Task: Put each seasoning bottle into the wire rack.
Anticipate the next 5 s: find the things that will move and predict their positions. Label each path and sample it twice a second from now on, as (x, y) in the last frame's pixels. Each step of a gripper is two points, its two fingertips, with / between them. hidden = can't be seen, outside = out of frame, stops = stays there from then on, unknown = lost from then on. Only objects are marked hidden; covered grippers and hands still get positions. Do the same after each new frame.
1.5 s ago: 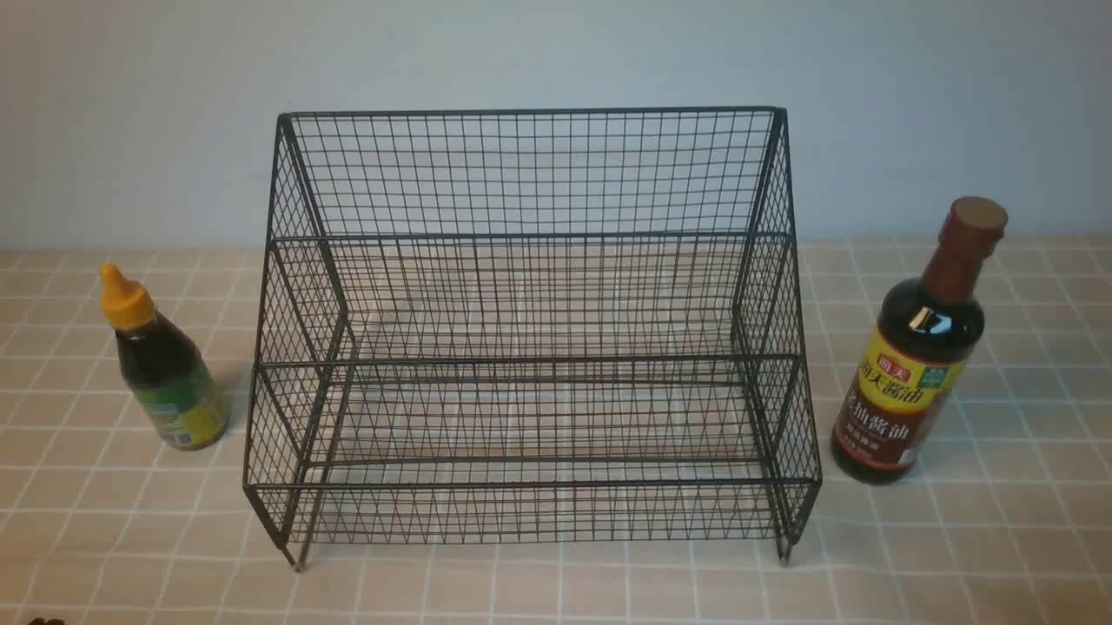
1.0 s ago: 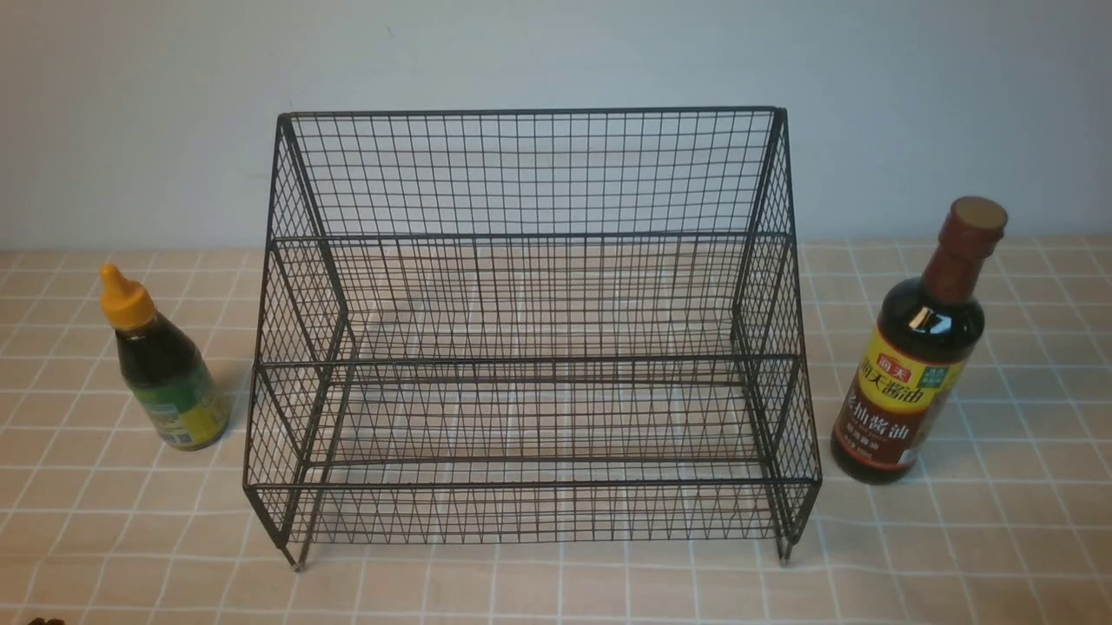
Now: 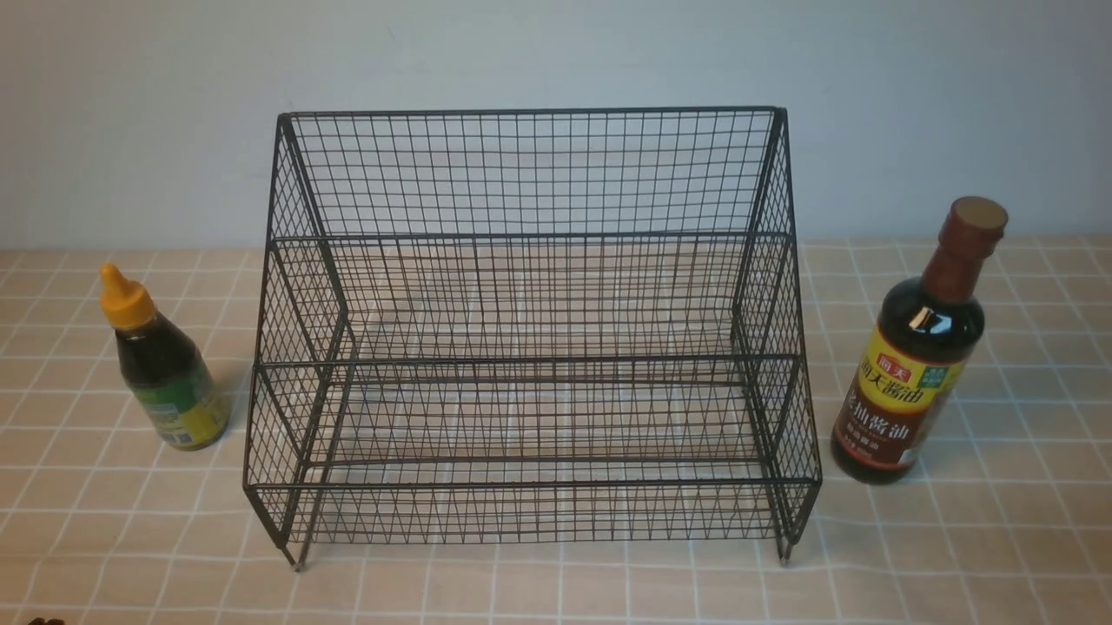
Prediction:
tall dark soy sauce bottle: (910, 351) (910, 351) (910, 351) (914, 352) (919, 353) (906, 334) (822, 233) (738, 132) (690, 239) (683, 305) (683, 306)
robot's right gripper: outside outside outside (1023, 150)/(1090, 141) (912, 218)/(988, 201) (941, 253)/(984, 241) outside outside (642, 135)/(669, 114) (627, 227)/(655, 200) (665, 92)/(714, 42)

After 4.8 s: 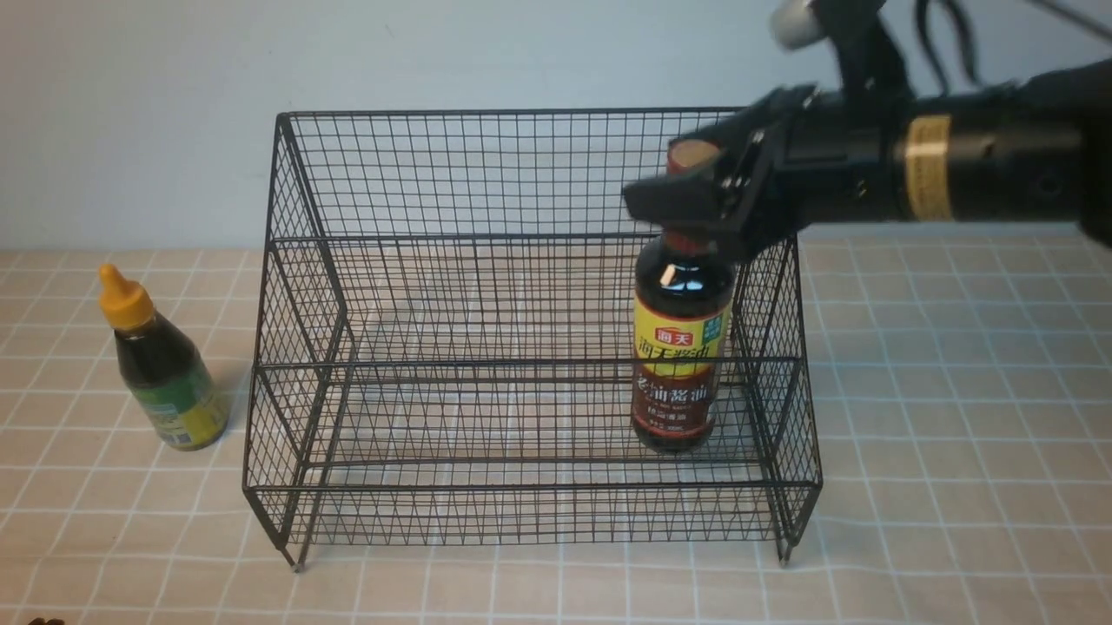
robot's left gripper: outside outside outside outside outside outside outside outside outside (14, 571)/(14, 571) outside
robot's right gripper: (636, 177)/(677, 137) outside outside outside outside outside outside stops

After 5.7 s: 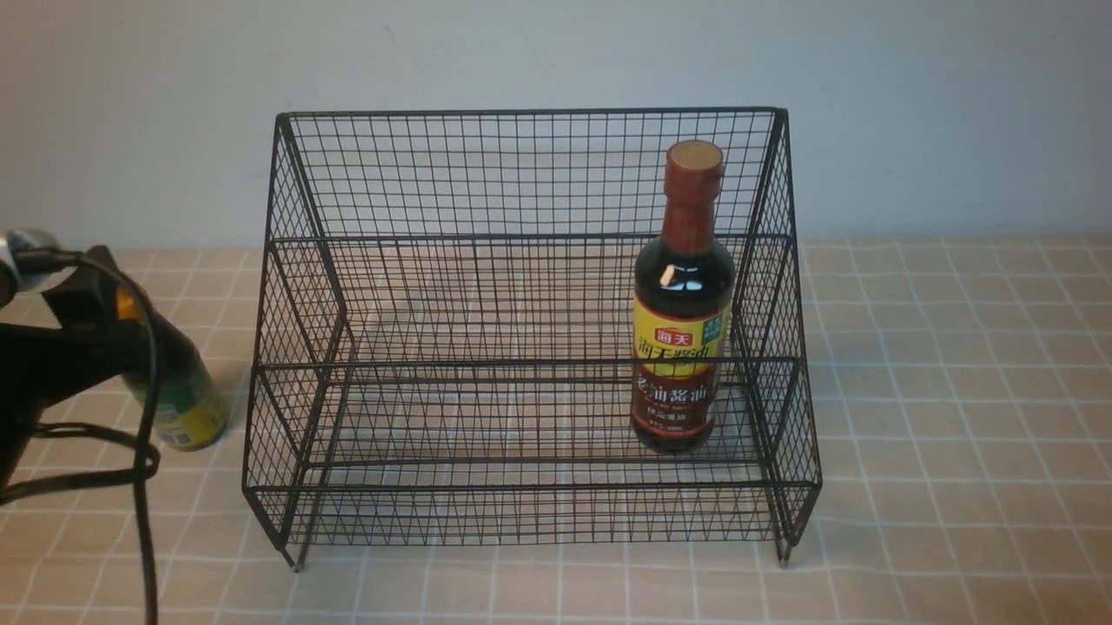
small sauce bottle with yellow cap: (165, 366) (165, 366) (162, 368) (138, 362) (85, 322) (144, 308) (308, 364) (347, 410) (358, 441) stops
robot's left gripper: (17, 273)/(115, 260) (54, 260)/(142, 244) (95, 294)/(150, 281) (111, 298)/(156, 296) outside/(49, 181) (75, 176)/(133, 183) (290, 240)/(335, 250) (335, 332)/(376, 342) (324, 350)/(385, 368) (231, 343)/(265, 356) (35, 464)/(35, 464)

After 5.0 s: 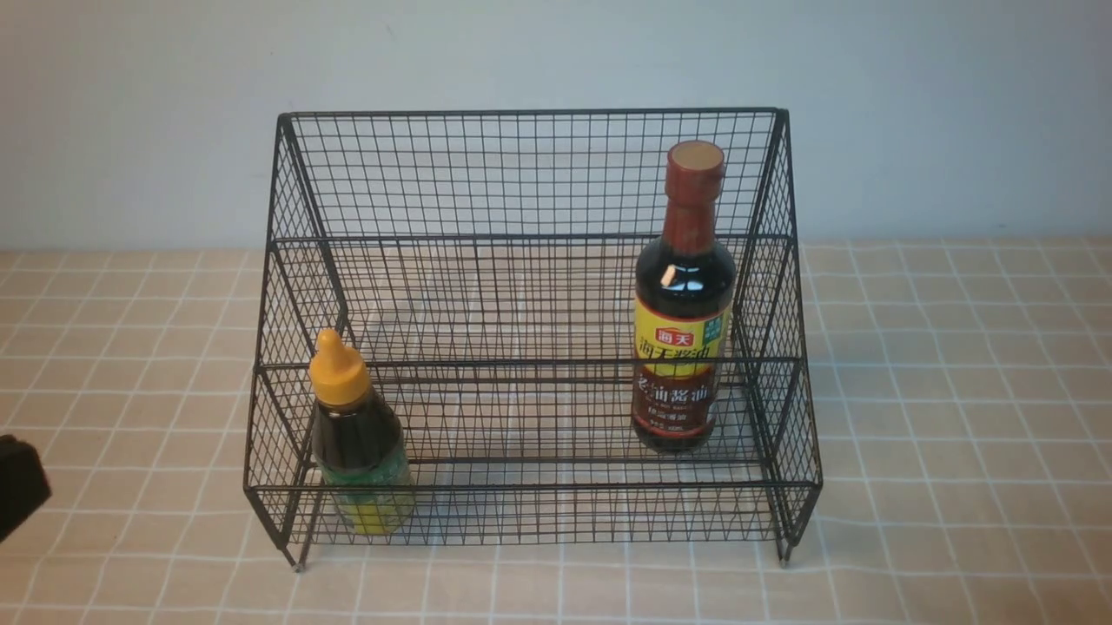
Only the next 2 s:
robot's left gripper: (35, 464)/(35, 464) outside (44, 593)/(44, 593) outside outside

